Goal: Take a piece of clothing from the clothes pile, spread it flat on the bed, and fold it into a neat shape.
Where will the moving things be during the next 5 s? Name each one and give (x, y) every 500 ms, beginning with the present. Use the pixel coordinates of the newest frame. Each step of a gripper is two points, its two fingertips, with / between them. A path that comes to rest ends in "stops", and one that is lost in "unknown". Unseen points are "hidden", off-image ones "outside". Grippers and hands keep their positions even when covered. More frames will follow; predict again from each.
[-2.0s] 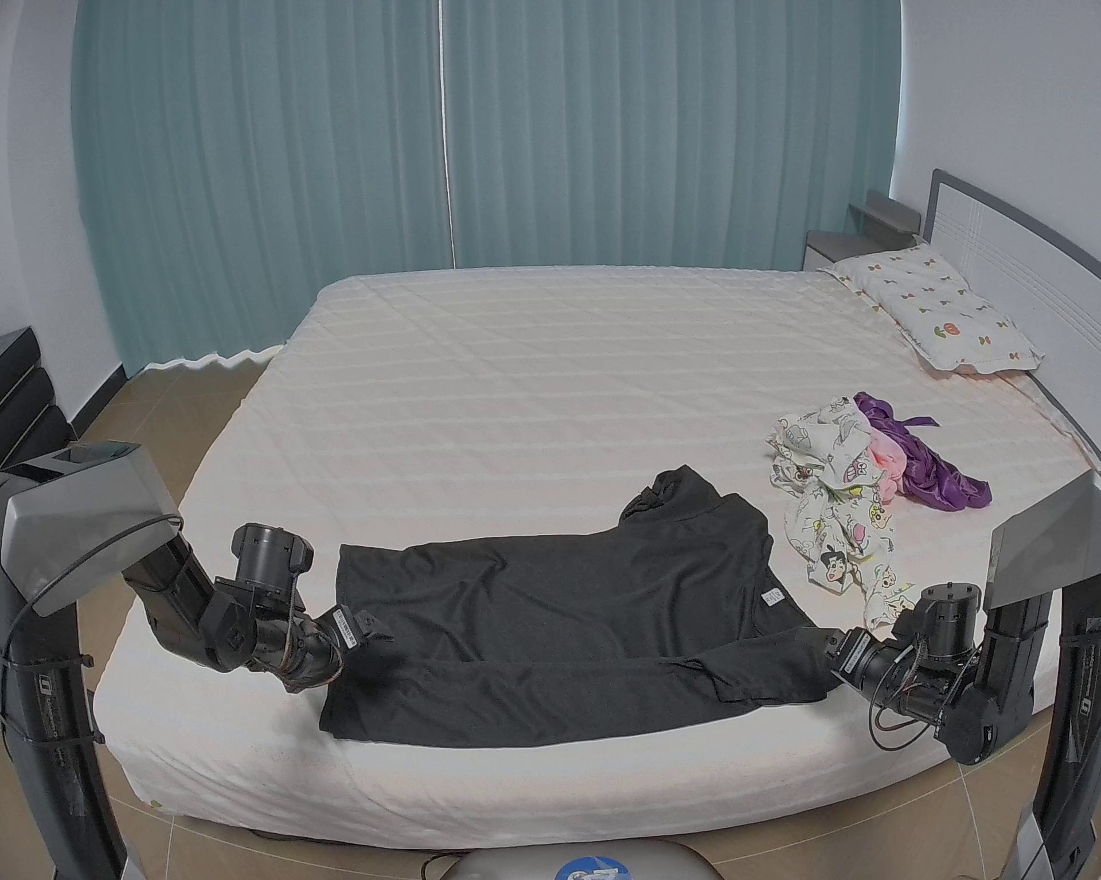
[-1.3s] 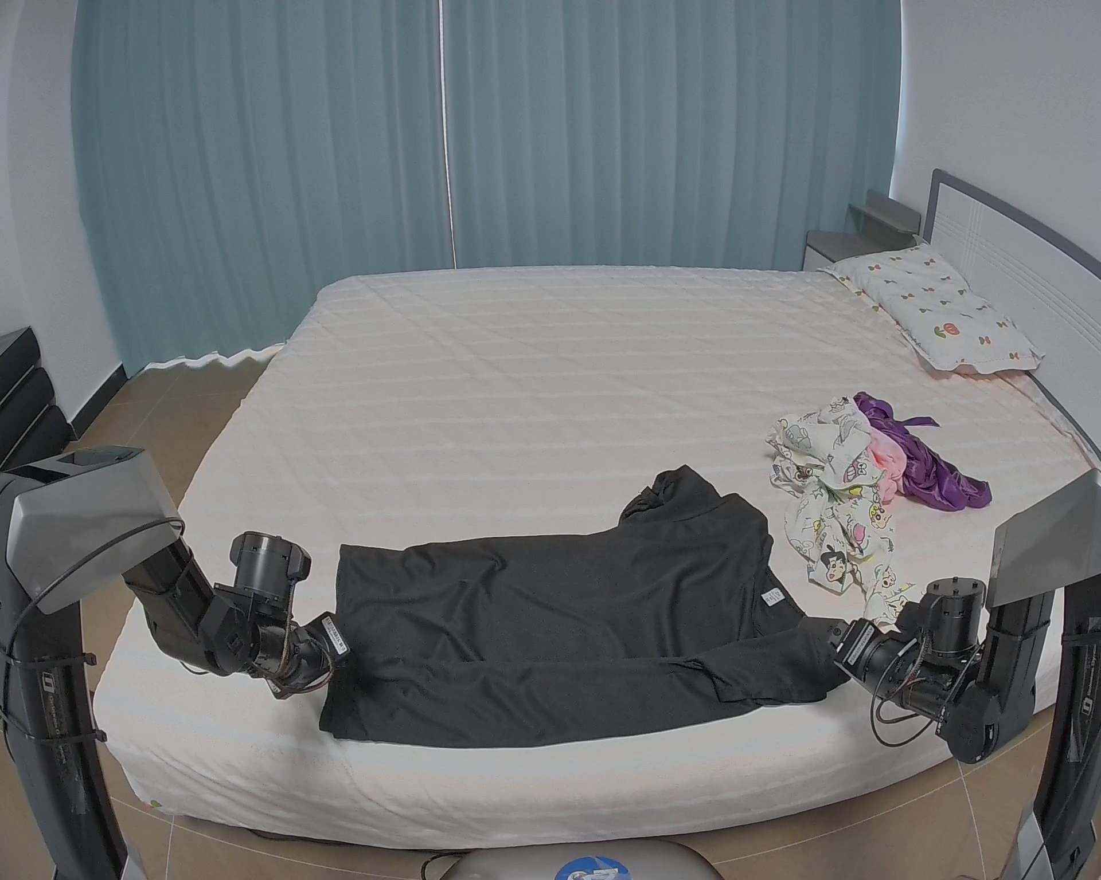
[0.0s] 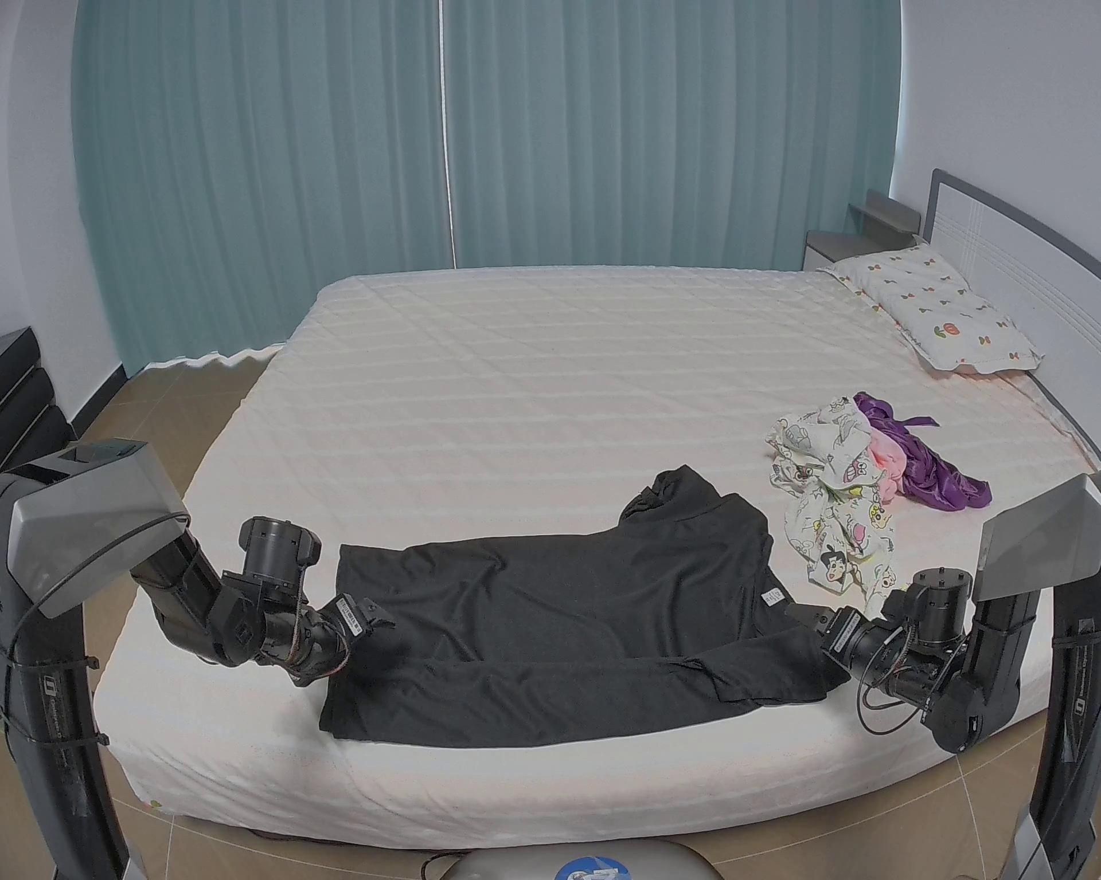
robot's left gripper: (340, 667)/(393, 626) (352, 668)/(355, 665) (339, 655)/(344, 650) (332, 642)/(382, 594) (341, 640)/(394, 611) (339, 648)/(393, 620) (341, 647)/(394, 618) (342, 647)/(396, 617) (356, 648)/(359, 646) (341, 647)/(343, 645) (337, 650)/(339, 648)
robot's right gripper: (791, 604)/(832, 639) (784, 613)/(827, 647) (779, 599)/(821, 632) (775, 595)/(816, 629) (774, 595)/(815, 628) (775, 596)/(816, 629) (773, 596)/(814, 629) (772, 597)/(814, 630) (776, 595)/(817, 629) (766, 598)/(811, 628) (780, 584)/(823, 611)

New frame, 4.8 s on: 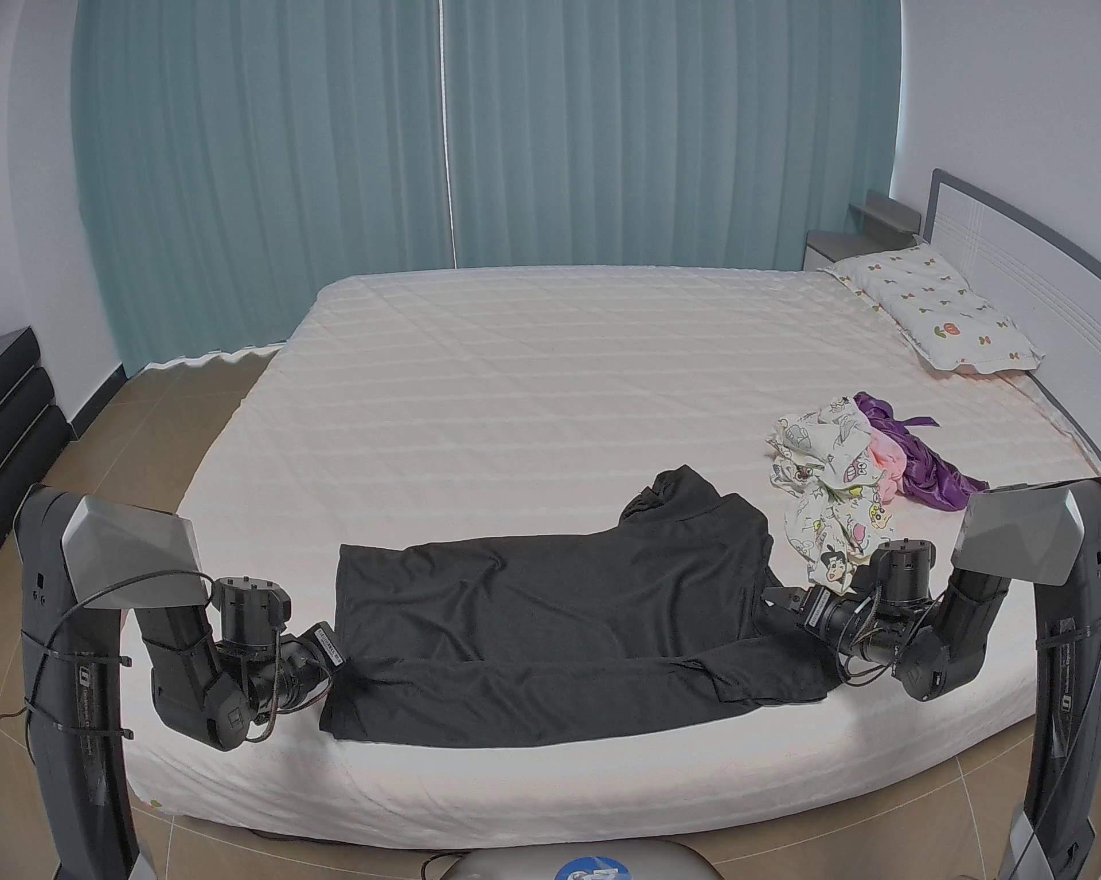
robot's left gripper: (339, 649)/(342, 647) (335, 651)/(338, 649) (335, 651)/(338, 649) (334, 644)/(337, 642) (329, 637)/(331, 635) (330, 639)/(333, 637) (315, 657)/(354, 629) (302, 652)/(350, 611) (301, 650)/(348, 609) (304, 625)/(352, 582) (320, 558)/(368, 519)
robot's right gripper: (772, 588)/(815, 617) (775, 597)/(819, 620) (773, 621)/(804, 631) (807, 606)/(809, 607) (814, 605)/(817, 606) (808, 612)/(810, 613) (786, 603)/(828, 621) (811, 579)/(848, 610) (809, 579)/(846, 610) (804, 582)/(842, 613) (796, 587)/(835, 617)

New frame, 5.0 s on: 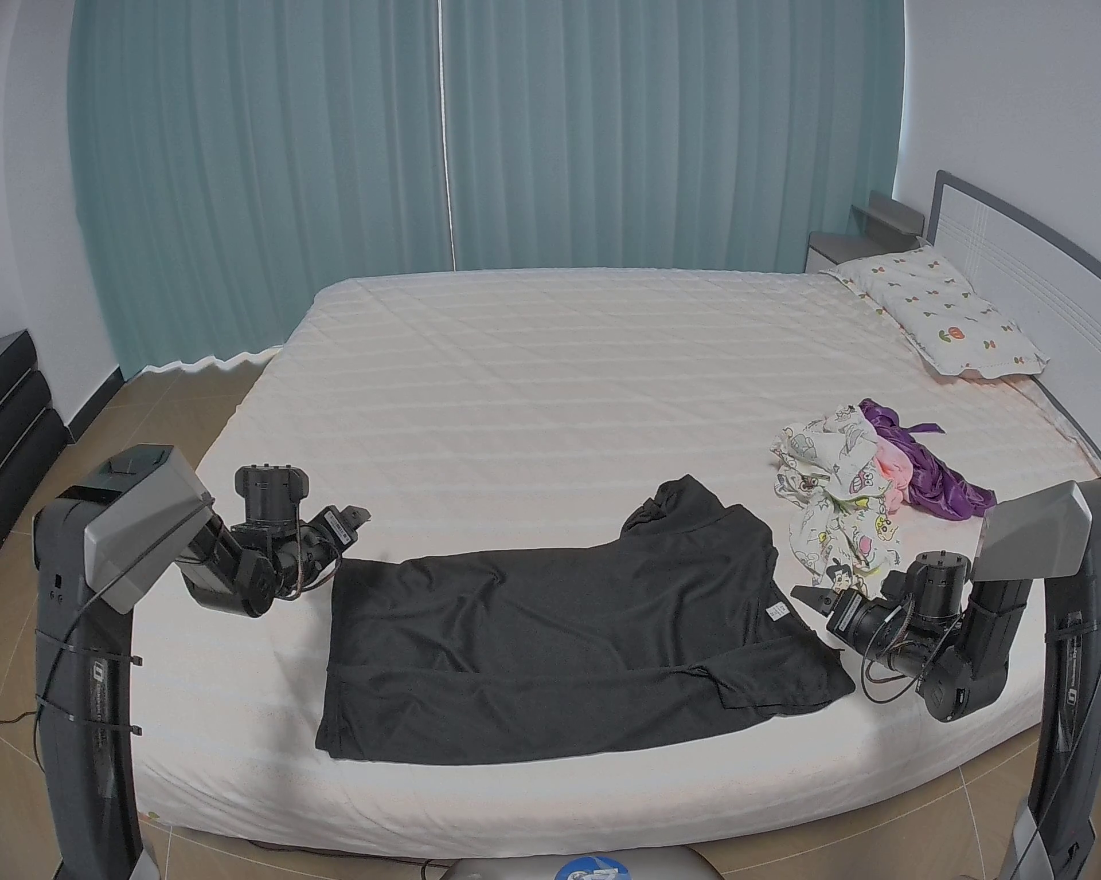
robot's left gripper: (320, 558)/(368, 519) (326, 572)/(375, 535) (344, 559)/(346, 557) (337, 559)/(340, 556) (337, 563)/(340, 561) (337, 566)/(339, 564) (337, 566)/(339, 564) (337, 566)/(339, 563) (330, 553)/(332, 550) (312, 536)/(314, 533) (306, 527)/(308, 524)
robot's right gripper: (796, 587)/(835, 617) (789, 583)/(828, 613) (789, 558)/(828, 588) (763, 491)/(808, 525) (730, 472)/(781, 501) (733, 483)/(780, 509) (731, 491)/(777, 517) (738, 503)/(758, 514) (757, 495)/(760, 497) (747, 479)/(750, 481) (758, 466)/(761, 467)

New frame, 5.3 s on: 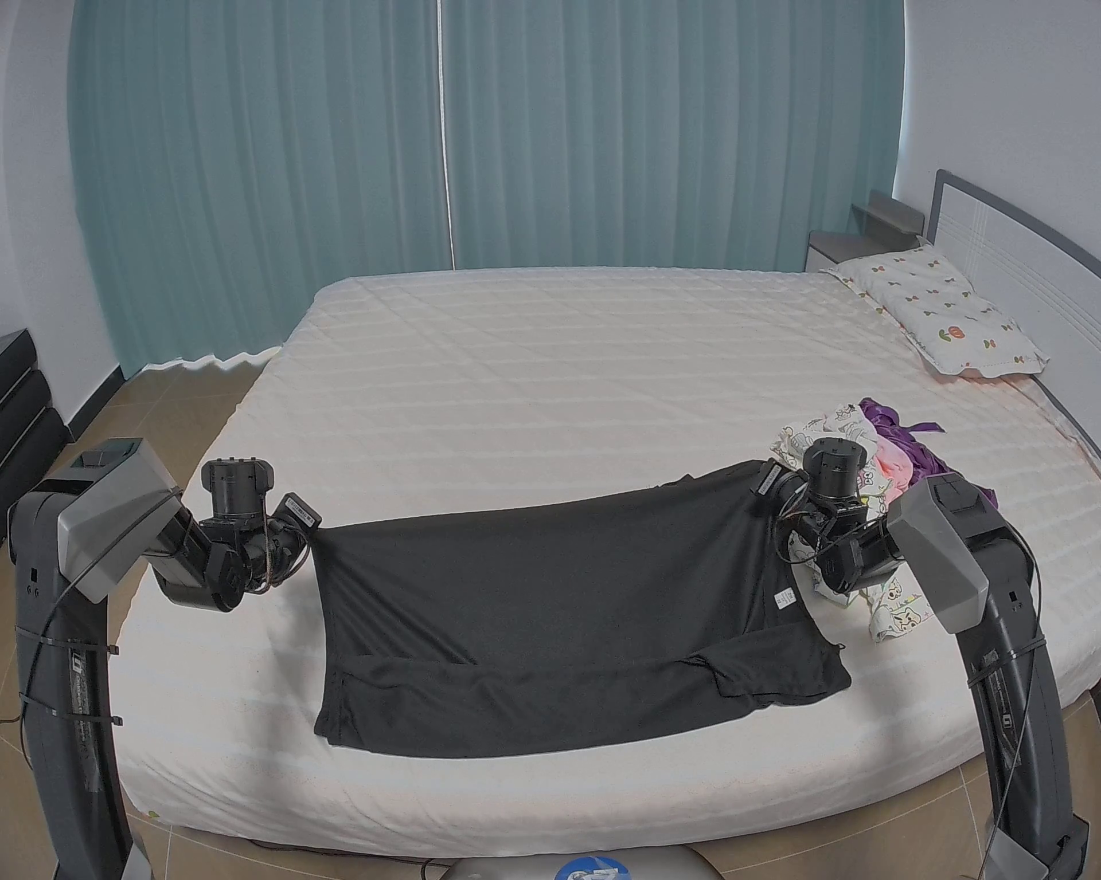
black T-shirt: (583, 614) (583, 613) (583, 612) (583, 612) (584, 618) (588, 630) (590, 643) (590, 650) (584, 624) (582, 616) (582, 612)
robot's left gripper: (310, 530)/(312, 527) (314, 532)/(316, 529) (316, 527)/(318, 524) (307, 531)/(309, 528) (314, 538)/(316, 536) (315, 552)/(317, 549) (303, 578)/(305, 575) (297, 601)/(299, 599) (297, 534)/(299, 531) (306, 521)/(309, 519) (299, 529)/(301, 526)
robot's right gripper: (768, 465)/(770, 466) (776, 458)/(779, 460) (779, 470)/(782, 471) (792, 461)/(795, 463) (786, 471)/(789, 472) (791, 484)/(794, 486) (794, 516)/(797, 517) (802, 534)/(805, 535) (800, 487)/(802, 488) (801, 477)/(804, 478) (806, 477)/(809, 479)

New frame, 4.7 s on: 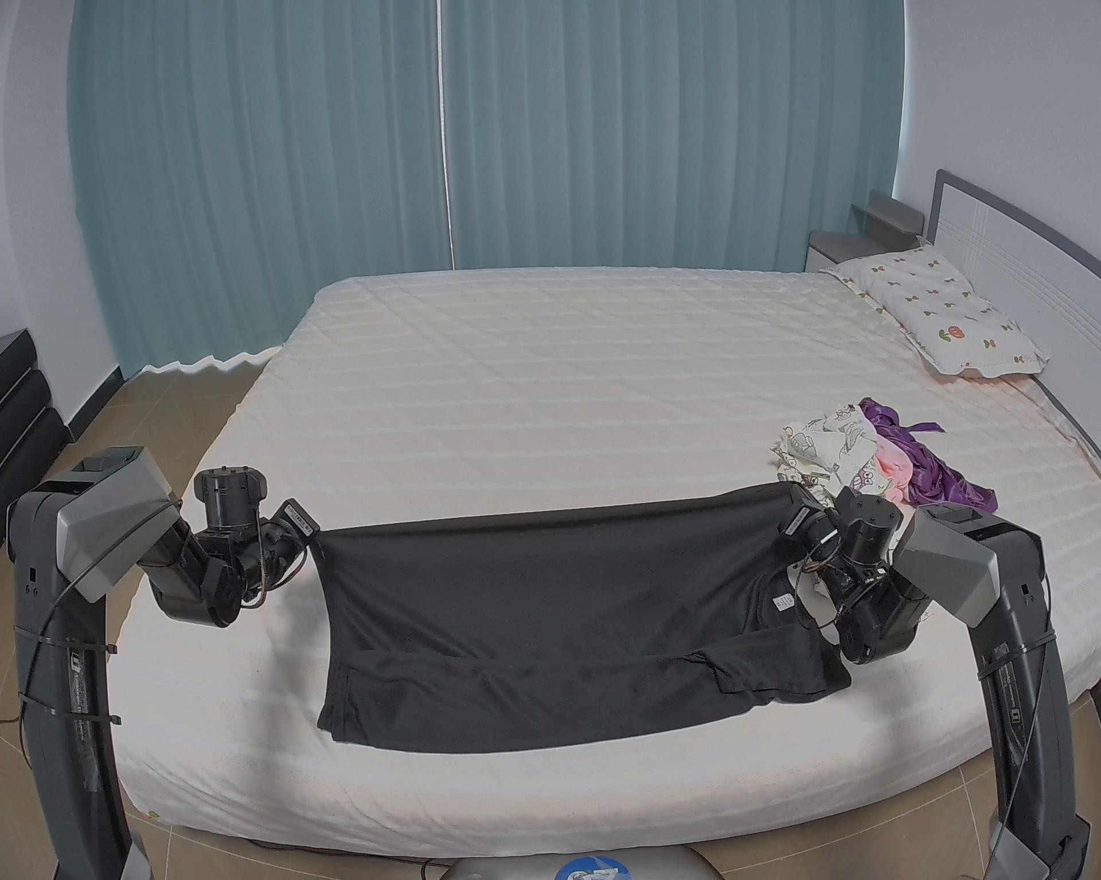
black T-shirt: (583, 617) (581, 608) (584, 626) (586, 643) stops
robot's left gripper: (304, 532)/(306, 530) (297, 511)/(299, 508) (296, 528)/(298, 525) (302, 598)/(305, 596) (288, 648)/(330, 623) (263, 631)/(298, 577) (303, 593)/(324, 525) (310, 605)/(332, 538) stops
robot's right gripper: (803, 488)/(806, 490) (806, 457)/(809, 459) (805, 491)/(808, 493) (801, 565)/(804, 566) (787, 584)/(823, 586) (816, 527)/(864, 546) (752, 519)/(799, 548) (724, 534)/(773, 554) (739, 568)/(747, 570) (766, 578)/(769, 579) (723, 549)/(777, 560)

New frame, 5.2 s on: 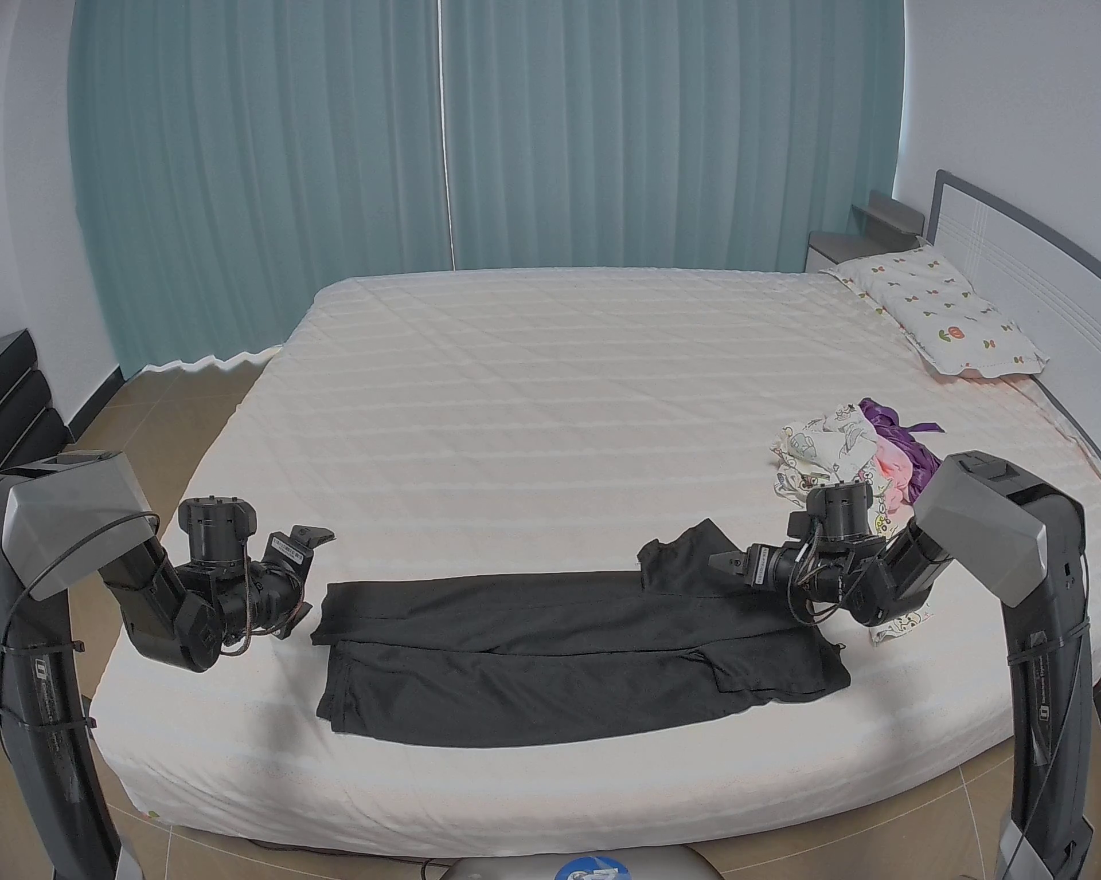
black T-shirt: (587, 650) (587, 650) (587, 651) (587, 652) (587, 653) (587, 652) (588, 647) (589, 636) (587, 623) (588, 624) (588, 636)
robot's left gripper: (309, 603)/(331, 536) (309, 603)/(331, 536) (307, 611)/(336, 548) (315, 641)/(358, 586) (317, 653)/(365, 604) (333, 626)/(336, 623) (321, 599)/(323, 596) (317, 558)/(319, 554) (307, 566)/(309, 563) (309, 554)/(311, 550) (312, 601)/(314, 598)
robot's right gripper: (712, 560)/(765, 570) (745, 573)/(748, 574) (757, 555)/(760, 555) (757, 557)/(760, 557) (757, 558)/(759, 559) (757, 555)/(760, 555) (762, 526)/(765, 527) (767, 479)/(770, 480) (772, 463)/(774, 464) (773, 460)/(776, 461) (769, 540)/(772, 540)

